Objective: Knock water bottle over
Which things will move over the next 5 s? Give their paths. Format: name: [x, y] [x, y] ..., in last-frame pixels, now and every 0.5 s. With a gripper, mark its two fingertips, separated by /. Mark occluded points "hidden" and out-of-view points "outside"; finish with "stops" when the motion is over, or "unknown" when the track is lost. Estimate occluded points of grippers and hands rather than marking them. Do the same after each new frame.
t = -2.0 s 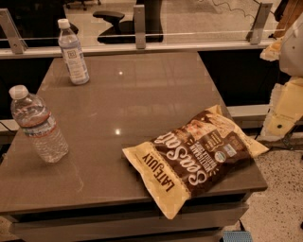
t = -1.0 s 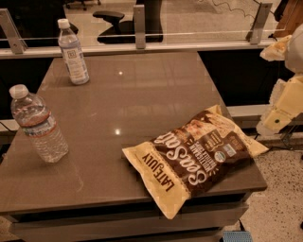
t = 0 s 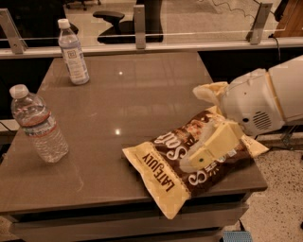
clear water bottle with red-edged label: [40, 126] [40, 126] [40, 126] [40, 126] [40, 126] [40, 126] [40, 126] [40, 126] [38, 127] [51, 117] [64, 107]
robot gripper with yellow fingers: [183, 167]/[195, 91] [176, 165]/[189, 89] [170, 166]/[183, 89] [138, 169]/[155, 94] [103, 166]/[125, 95] [71, 163]/[97, 95] [43, 161]/[72, 91] [23, 161]/[53, 96] [15, 148]/[42, 109] [32, 135]/[55, 100] [49, 121]/[68, 92]

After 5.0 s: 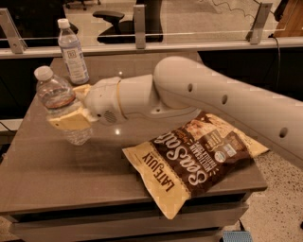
clear water bottle with red-edged label: [64, 107] [80, 80] [100, 77] [121, 87] [135, 96] [135, 101] [134, 106] [134, 113] [138, 117] stops
robot gripper with yellow fingers: [49, 121]/[68, 92] [69, 97]/[83, 66] [92, 94]/[102, 64] [117, 103]/[122, 76] [134, 111]/[136, 85] [135, 116]/[136, 90] [134, 121]/[135, 95] [134, 134]/[136, 87] [136, 140]/[137, 83] [136, 141]/[138, 82] [143, 134]/[145, 76]

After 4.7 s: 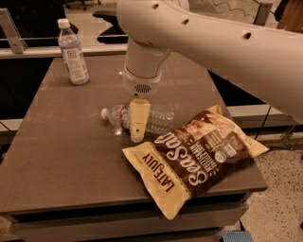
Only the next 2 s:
robot gripper with yellow fingers: [136, 140]/[139, 81] [147, 131]/[148, 73] [163, 123]/[169, 66] [178, 118]/[191, 62] [186, 116]/[202, 61]

